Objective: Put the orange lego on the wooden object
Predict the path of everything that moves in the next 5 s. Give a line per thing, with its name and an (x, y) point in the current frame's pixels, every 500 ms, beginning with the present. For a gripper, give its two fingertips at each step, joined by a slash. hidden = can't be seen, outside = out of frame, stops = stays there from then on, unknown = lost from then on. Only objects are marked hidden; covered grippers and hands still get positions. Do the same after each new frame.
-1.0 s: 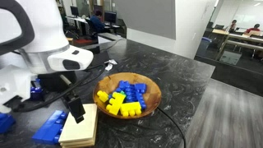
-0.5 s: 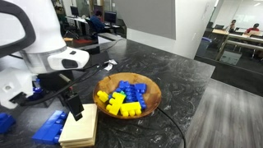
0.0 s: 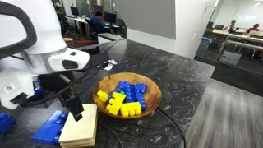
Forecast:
gripper: (79, 119)/(66, 106) (77, 102)/(60, 97) (79, 91)/(61, 91) (79, 90)/(60, 91) (74, 85)/(56, 89) (77, 85)/(59, 90) (73, 88)/(55, 92) (71, 90)/(60, 93) (69, 91)/(63, 92) (69, 87)/(63, 89) (66, 89)/(59, 90)

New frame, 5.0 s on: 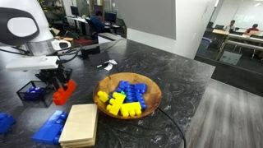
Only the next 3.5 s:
orange lego brick: (65, 93) (57, 105) (51, 120) (55, 128) (63, 130) (71, 127) stops
gripper: (66, 89)/(59, 90) (57, 102)/(52, 101) (50, 117)/(46, 114) (52, 126)/(51, 121) (60, 129)/(60, 123) (67, 126)/(68, 120) (70, 127)/(70, 111) (67, 122)/(65, 105)

